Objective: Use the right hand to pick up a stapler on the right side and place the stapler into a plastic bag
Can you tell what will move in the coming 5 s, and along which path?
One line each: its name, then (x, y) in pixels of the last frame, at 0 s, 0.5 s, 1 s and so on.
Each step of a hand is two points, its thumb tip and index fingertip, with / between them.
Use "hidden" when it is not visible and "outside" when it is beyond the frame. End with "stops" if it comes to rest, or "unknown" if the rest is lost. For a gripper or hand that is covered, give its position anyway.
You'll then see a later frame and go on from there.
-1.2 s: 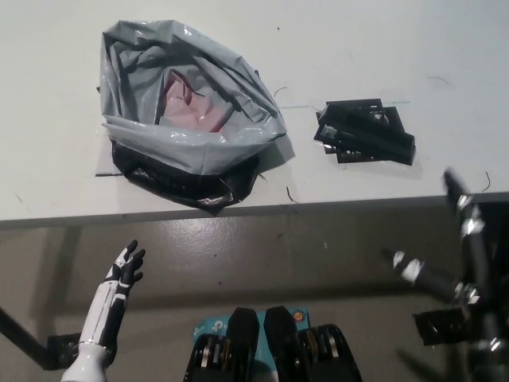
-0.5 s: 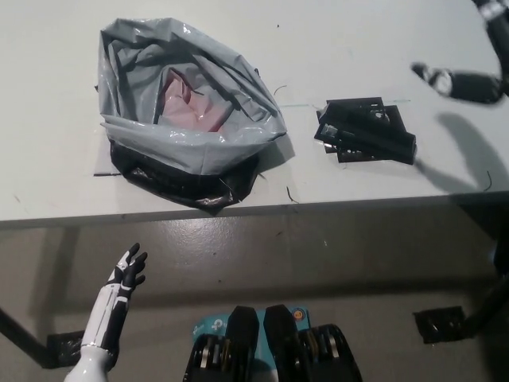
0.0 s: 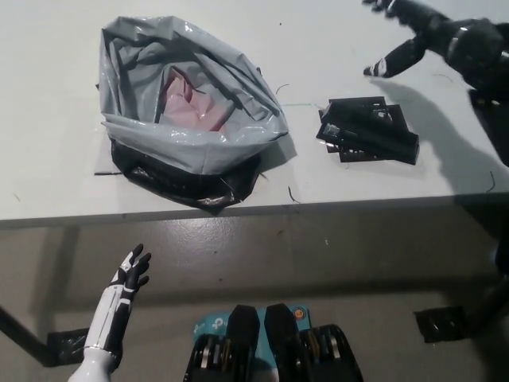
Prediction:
black stapler: (367, 135) (367, 135) (367, 135) (367, 133) (374, 120) (391, 98) (385, 88) hidden (198, 31) (200, 60) (201, 98)
left hand: (147, 265)/(142, 246) (151, 258)/(145, 238) (153, 257)/(146, 237) (153, 261)/(147, 239) (158, 276)/(147, 239) (163, 280)/(148, 239) (163, 276)/(150, 244) (165, 272)/(159, 254) (175, 275)/(170, 257) (184, 273)/(179, 255) (193, 269)/(189, 251)
right hand: (365, 72)/(385, 2) (360, 136)/(353, 79) (364, 167)/(366, 112) (364, 152)/(368, 110) (366, 125)/(382, 99) (381, 95)/(407, 86) (339, 50)/(359, 51) (233, 5)/(255, 0) (176, 31)/(205, 13) (192, 69)/(211, 40) (188, 93)/(195, 33)

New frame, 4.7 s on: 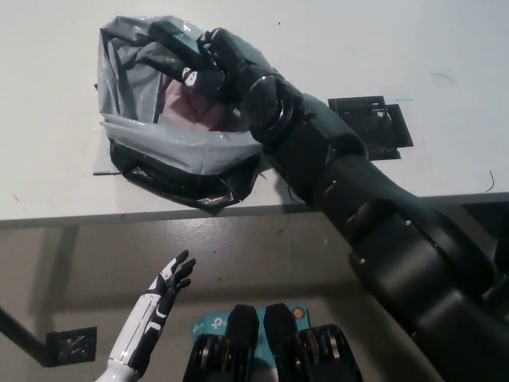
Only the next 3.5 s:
black stapler: (188, 63) (209, 122) stops
left hand: (192, 269)/(187, 251) (194, 268)/(191, 251) (195, 271)/(191, 252) (194, 270)/(191, 252) (194, 251)/(191, 233) (187, 243)/(184, 225) (171, 265)/(167, 246) (161, 278)/(157, 259)
right hand: (184, 74)/(200, 41) (192, 106)/(192, 28) (219, 0)/(254, 0) outside outside (363, 322)/(403, 232) (355, 357)/(393, 270) (350, 377)/(387, 293)

